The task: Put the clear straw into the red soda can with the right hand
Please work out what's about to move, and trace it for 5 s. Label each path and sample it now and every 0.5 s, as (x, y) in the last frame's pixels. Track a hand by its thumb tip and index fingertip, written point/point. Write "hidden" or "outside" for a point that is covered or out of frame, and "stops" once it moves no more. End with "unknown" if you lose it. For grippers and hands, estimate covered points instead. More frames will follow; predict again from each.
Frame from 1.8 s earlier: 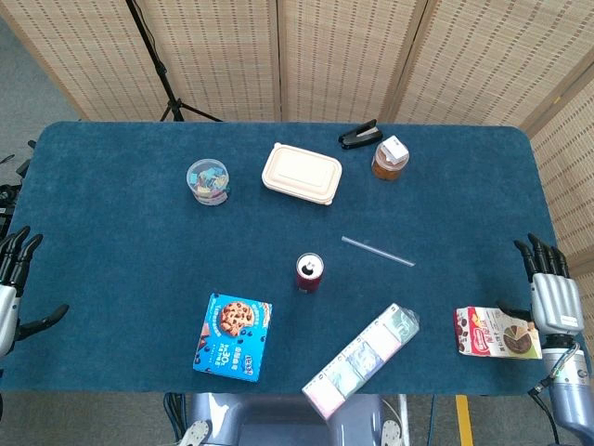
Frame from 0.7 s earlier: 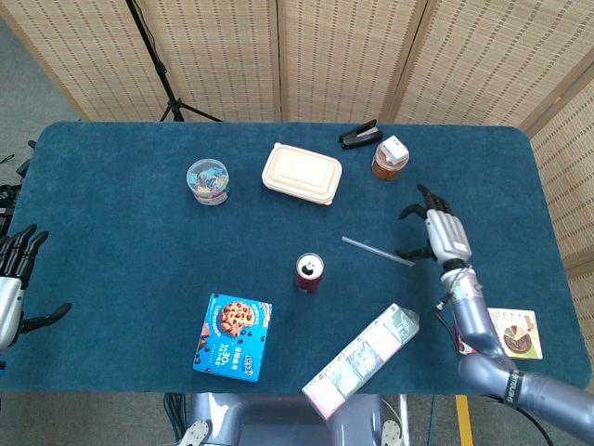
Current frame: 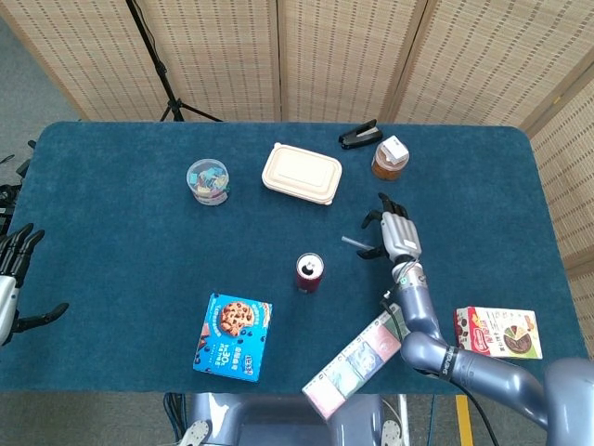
clear straw: (378, 251) (378, 251) (378, 251) (378, 250) (378, 246) (378, 237) (375, 230) (361, 232) (328, 240) (304, 242) (302, 245)
right robot hand: (357, 252)/(362, 228) (355, 252)/(359, 233) (355, 251)/(358, 237) (356, 248)/(358, 239) (357, 246)/(358, 238) (358, 239)/(358, 232) (356, 230)/(354, 222) (345, 227)/(342, 219) (319, 234)/(316, 225) (299, 237)/(298, 228) (297, 239)/(295, 230)

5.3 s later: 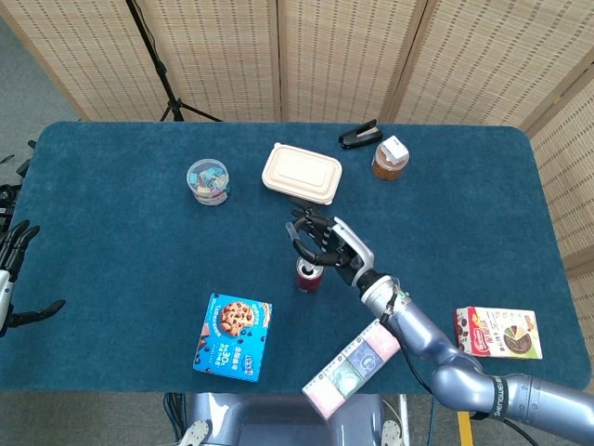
clear straw: (301, 247) (297, 248) (297, 248) (297, 246) (296, 246) (295, 248) (295, 252) (297, 257) (300, 262) (303, 264) (308, 266)
right robot hand: (295, 241)/(293, 231) (290, 242)/(289, 233) (290, 242)/(289, 233) (291, 241)/(289, 232) (289, 241)/(287, 232) (287, 243)/(285, 234) (287, 246)/(285, 237) (289, 252)/(287, 242) (295, 258)/(293, 248) (299, 259)/(292, 248) (301, 260)/(290, 241)

